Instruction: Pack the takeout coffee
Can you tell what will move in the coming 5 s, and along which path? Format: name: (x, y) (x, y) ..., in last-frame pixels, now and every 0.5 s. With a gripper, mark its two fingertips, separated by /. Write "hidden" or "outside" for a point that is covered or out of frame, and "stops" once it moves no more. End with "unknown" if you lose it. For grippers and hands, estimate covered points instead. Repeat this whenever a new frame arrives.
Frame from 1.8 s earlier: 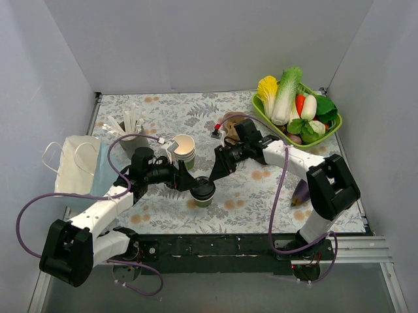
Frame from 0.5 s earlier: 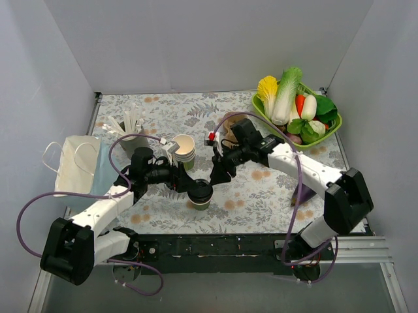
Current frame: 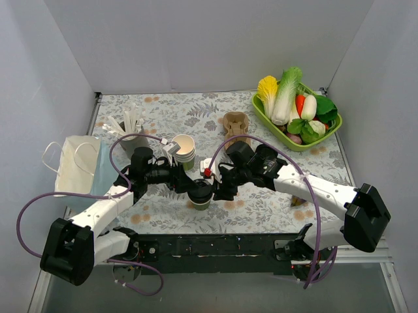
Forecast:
robot's left gripper: (192, 181)/(198, 186) (192, 180)/(198, 185) (186, 175)/(195, 180) (180, 177)/(192, 178) (180, 182)/(191, 181) (180, 181)/(191, 181) (180, 181)/(191, 182) (186, 184)/(194, 187) (187, 185)/(195, 188) (187, 187)/(195, 190) (187, 189)/(195, 192)
robot's right gripper: (213, 199)/(212, 188) (213, 200)/(212, 187) (208, 194)/(208, 182) (205, 185)/(207, 174) (202, 187)/(204, 179) (201, 186)/(202, 180) (201, 186)/(201, 180) (201, 187)/(203, 175) (204, 194)/(206, 178) (204, 197)/(204, 179) (202, 197)/(202, 181)

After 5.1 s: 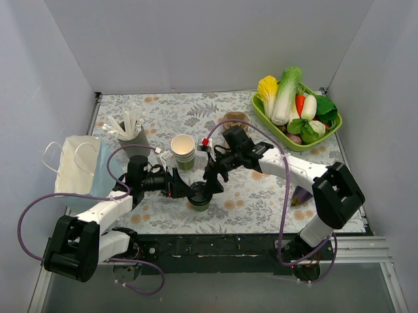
green coffee cup with black lid: (200, 196) (200, 198) (199, 199) (199, 200) (199, 200) (200, 200) (202, 201) (205, 200) (208, 198) stops
robot's left gripper: (187, 189)/(195, 192) (187, 189)/(195, 192) (188, 191)/(195, 194) (189, 193)/(196, 196) (190, 194)/(196, 196) (192, 196)/(195, 202) (195, 199)/(198, 203) (198, 198)/(201, 202) (201, 194)/(204, 200) (199, 190)/(203, 198) (193, 170)/(200, 185)
robot's right gripper: (202, 193)/(203, 178) (202, 197)/(205, 188) (202, 198)/(203, 193) (203, 201)/(203, 193) (202, 201)/(204, 193) (203, 199)/(204, 193) (203, 199)/(205, 193) (205, 196)/(207, 190) (210, 189)/(211, 182) (213, 181)/(215, 169) (216, 180)/(217, 162)

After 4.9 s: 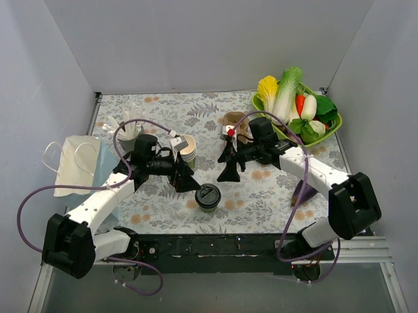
green coffee cup with black lid: (208, 198) (208, 197) (208, 197) (210, 194) (213, 190) (234, 171) (246, 166) stops
robot's left gripper: (194, 174)/(201, 187) (177, 149)/(189, 165) (163, 144)/(179, 157) (165, 148)/(180, 161) (166, 149)/(180, 162) (168, 150)/(181, 163) (169, 155)/(182, 168) (173, 159)/(183, 175) (174, 154)/(184, 171) stops
robot's right gripper: (216, 179)/(217, 162) (205, 205)/(198, 182) (204, 209)/(196, 187) (209, 200)/(204, 180) (211, 197)/(207, 177) (237, 178)/(239, 160) (251, 174)/(256, 158) (264, 166)/(271, 148) (264, 171)/(269, 151) (262, 174)/(266, 156) (260, 175)/(264, 158)

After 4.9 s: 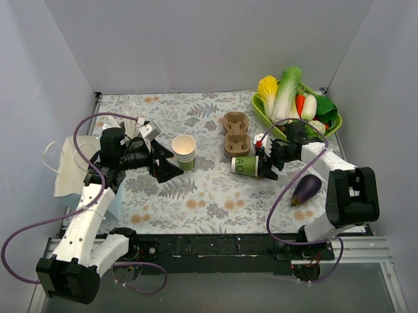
green coffee cup with black lid: (247, 166) (250, 166) (266, 161) (290, 167) (296, 168) stops
robot's left gripper: (174, 155)/(184, 170) (174, 155)/(184, 170) (174, 155)/(184, 172) (176, 156)/(184, 173) (176, 158)/(184, 175) (176, 158)/(185, 176) (177, 159)/(185, 177) (174, 156)/(184, 173) (154, 139)/(174, 153) (151, 138)/(171, 151) (149, 138)/(169, 152)
robot's right gripper: (260, 176)/(264, 157) (263, 175)/(266, 159) (286, 170)/(285, 151) (313, 174)/(307, 156) (312, 170)/(304, 153) (306, 169)/(296, 149) (305, 168)/(294, 148) (265, 141)/(267, 117) (235, 127)/(243, 120) (226, 106)/(243, 100) (231, 125)/(243, 124)

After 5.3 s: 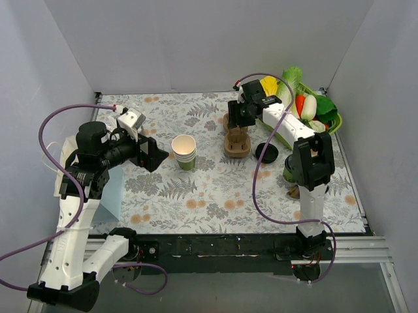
brown cardboard cup carrier: (236, 134) (236, 134) (236, 134) (236, 134) (238, 130) (239, 127) (238, 135) (235, 147) (235, 152) (235, 154) (235, 156)
robot's left gripper: (148, 139)/(169, 153) (148, 141)/(169, 155) (149, 144)/(169, 157) (149, 145)/(169, 159) (150, 146)/(170, 160) (138, 136)/(161, 150) (74, 124)/(110, 130) (61, 92)/(95, 99) (39, 126)/(74, 127) (43, 169)/(74, 167) (39, 172)/(70, 168)
robot's right gripper: (229, 127)/(239, 126) (231, 130)/(241, 129) (233, 131)/(242, 130) (233, 133)/(241, 132) (236, 132)/(242, 131) (235, 121)/(240, 118) (238, 135)/(242, 130) (235, 150)/(238, 146) (236, 156)/(238, 151) stops

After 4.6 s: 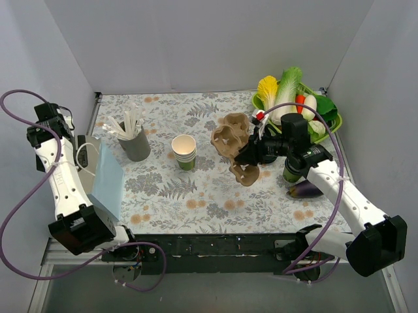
brown cardboard cup carrier: (235, 155) (234, 156) (234, 155) (234, 155) (237, 148) (248, 131) (276, 107) (282, 94) (281, 85) (281, 75) (269, 89)
light blue paper bag: (89, 177) (89, 177) (89, 177) (87, 176) (92, 147) (118, 133) (161, 169) (194, 169) (223, 157) (252, 144) (248, 159)
robot's left gripper: (49, 172)/(77, 169) (34, 175)/(67, 170) (51, 178)/(71, 175) (59, 173)/(60, 173) (28, 134)/(30, 134) (77, 119)/(79, 120) (131, 144)/(133, 146) (128, 132)/(130, 133) (125, 106)/(126, 107) (221, 104)/(222, 105) (224, 159)/(224, 160)
robot's right gripper: (235, 157)/(238, 152) (234, 158)/(237, 154) (234, 158)/(237, 154) (235, 158)/(237, 153) (235, 156)/(237, 151) (250, 131)/(254, 126) (281, 107)/(287, 103) (278, 105)/(284, 101) (278, 92)/(283, 89) (276, 82)/(282, 79) (286, 73)/(292, 69)

